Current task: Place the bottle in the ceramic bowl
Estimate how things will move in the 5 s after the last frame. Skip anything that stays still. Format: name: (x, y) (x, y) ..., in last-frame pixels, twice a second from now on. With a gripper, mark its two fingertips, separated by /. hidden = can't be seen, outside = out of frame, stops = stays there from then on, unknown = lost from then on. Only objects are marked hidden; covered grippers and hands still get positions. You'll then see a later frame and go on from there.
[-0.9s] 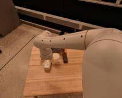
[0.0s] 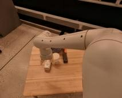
robot's right gripper: (43, 65)/(54, 63) (43, 65)/(54, 63) (43, 65)/(54, 63) (42, 60)/(54, 58) (39, 59)/(51, 57) (39, 59)/(50, 58) (39, 62)/(50, 60) (41, 63)/(52, 61) (41, 64)/(51, 62) (41, 65)/(51, 64) (43, 67)/(52, 66)

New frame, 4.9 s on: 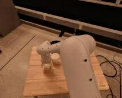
small white bottle: (47, 64) (47, 63) (45, 59) (45, 56) (47, 53) (50, 51) (51, 47) (54, 44) (56, 45) (58, 46) (58, 47)
robot's right gripper: (42, 67)/(52, 66) (45, 67)/(49, 66) (45, 63)/(46, 63) (45, 57)/(46, 57) (50, 52)/(51, 52) (50, 52)/(51, 52) (51, 48)/(52, 48) (53, 45)/(54, 45) (57, 46)/(58, 46) (57, 48)/(57, 48) (54, 48)/(60, 47)

